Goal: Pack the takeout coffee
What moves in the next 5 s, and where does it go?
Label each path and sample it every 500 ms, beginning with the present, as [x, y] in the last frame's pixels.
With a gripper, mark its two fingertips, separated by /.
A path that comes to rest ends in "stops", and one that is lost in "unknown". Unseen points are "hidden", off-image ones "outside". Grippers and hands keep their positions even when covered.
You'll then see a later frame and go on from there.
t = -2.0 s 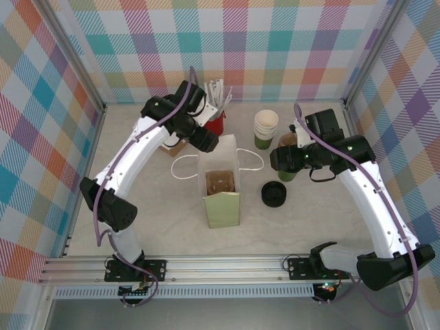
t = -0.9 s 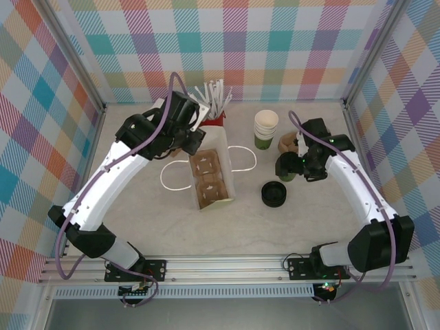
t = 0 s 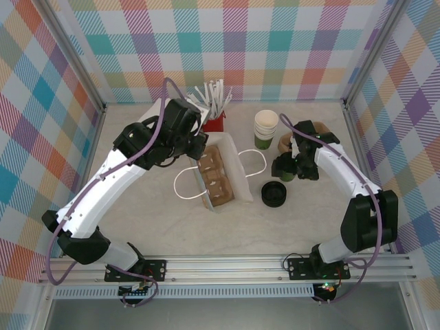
printed paper bag with handles: [221, 171] [220, 173] [214, 176] [220, 176] [228, 176] [230, 179] [227, 183] stops
brown pulp cup carrier: [215, 176] [219, 175] [217, 177] [221, 182] [224, 186] [226, 189] [223, 193] stops
green coffee cup with black lid: [288, 168] [288, 168] [286, 166] [285, 165] [285, 165] [286, 164] [292, 162] [291, 156] [271, 153] [243, 164] [230, 175]
robot's left gripper: [199, 137]/[200, 138] [199, 138]/[200, 138] [199, 139]/[200, 140] [202, 141]/[203, 142] [205, 143]/[206, 143] [204, 144]/[205, 144] [191, 152]/[201, 152] [174, 149]/[193, 149] [179, 155]/[198, 153] [181, 161]/[199, 158] [181, 164]/[199, 161]
robot's right gripper: [277, 175]/[301, 177] [276, 173]/[300, 175] [275, 169]/[299, 171] [274, 163]/[298, 164] [273, 163]/[297, 163] [275, 164]/[296, 164] [281, 161]/[302, 160] [282, 154]/[305, 152] [257, 146]/[280, 139] [229, 165]/[251, 156] [216, 175]/[237, 165]

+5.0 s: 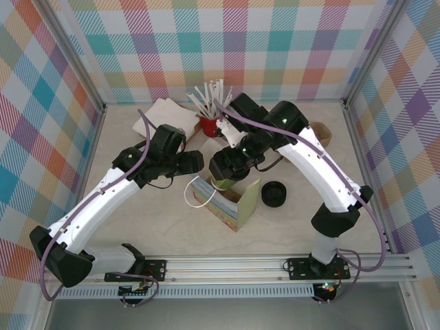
green coffee cup with black lid: [230, 175] [225, 181] [230, 181] [234, 184] stops
robot's right gripper: [217, 175]/[238, 165] [211, 182]/[232, 174] [217, 181]/[238, 173] [222, 183]/[243, 173] [224, 188]/[243, 176] [224, 190]/[242, 177] [224, 193]/[240, 178] [226, 193]/[241, 179] stops

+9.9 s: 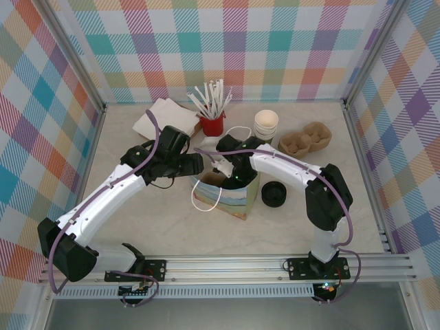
robot's right gripper: [226, 200]/[241, 184] [223, 194]/[240, 178] [221, 188]/[239, 173] [222, 186]/[239, 171] [223, 186]/[241, 171] [223, 186]/[241, 170] [224, 185]/[242, 170] [223, 183]/[241, 168] [222, 181]/[240, 166] [221, 177]/[239, 161] [220, 172]/[239, 156]

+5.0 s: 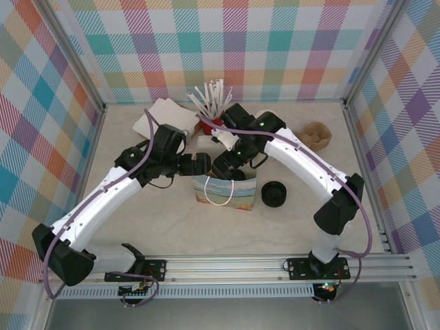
white paper-wrapped straw: [202, 110] [202, 110] [202, 110] [202, 110] [202, 110] [202, 110] [202, 110] [203, 109] [203, 106] [203, 103] [200, 86]
robot's left gripper: [181, 165]/[206, 164] [175, 156]/[200, 153] [166, 152]/[192, 149] [155, 135]/[180, 125] [165, 110]/[184, 101] [180, 100]/[195, 94] [187, 101]/[197, 96] [189, 99]/[194, 96] [192, 95]/[193, 95] [192, 95]/[192, 94] [183, 73]/[184, 72]
robot's right gripper: [220, 173]/[239, 156] [221, 159]/[241, 143] [233, 134]/[254, 123] [257, 132]/[282, 125] [269, 144]/[295, 135] [265, 143]/[290, 132] [257, 143]/[282, 133] [256, 143]/[280, 132] [255, 143]/[280, 133] [256, 143]/[281, 133] [260, 144]/[286, 133]

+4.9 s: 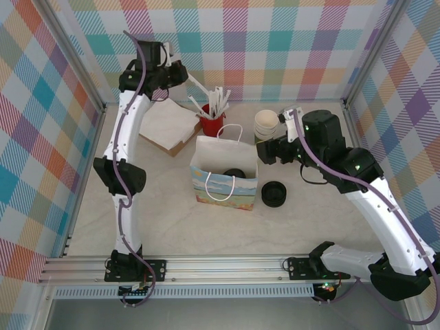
white paper-wrapped straw: [200, 86] [200, 88] [202, 102] [201, 106] [199, 104] [195, 96] [192, 86] [186, 76] [179, 101] [191, 126] [208, 151]
robot's left gripper: [184, 74]/[185, 74] [183, 76]/[184, 75] [186, 90]/[192, 88] [177, 93]/[191, 88] [172, 91]/[184, 85] [178, 92]/[183, 89] [180, 88]/[180, 88] [165, 59]/[165, 59] [152, 84]/[152, 84] [155, 118]/[155, 118] [193, 134]/[195, 134]
robot's right gripper: [260, 143]/[285, 133] [261, 145]/[286, 134] [260, 145]/[286, 135] [259, 146]/[285, 135] [259, 146]/[284, 136] [259, 146]/[284, 136] [258, 148]/[283, 138] [265, 148]/[292, 139] [274, 149]/[303, 141] [281, 150]/[312, 143] [284, 150]/[315, 144]

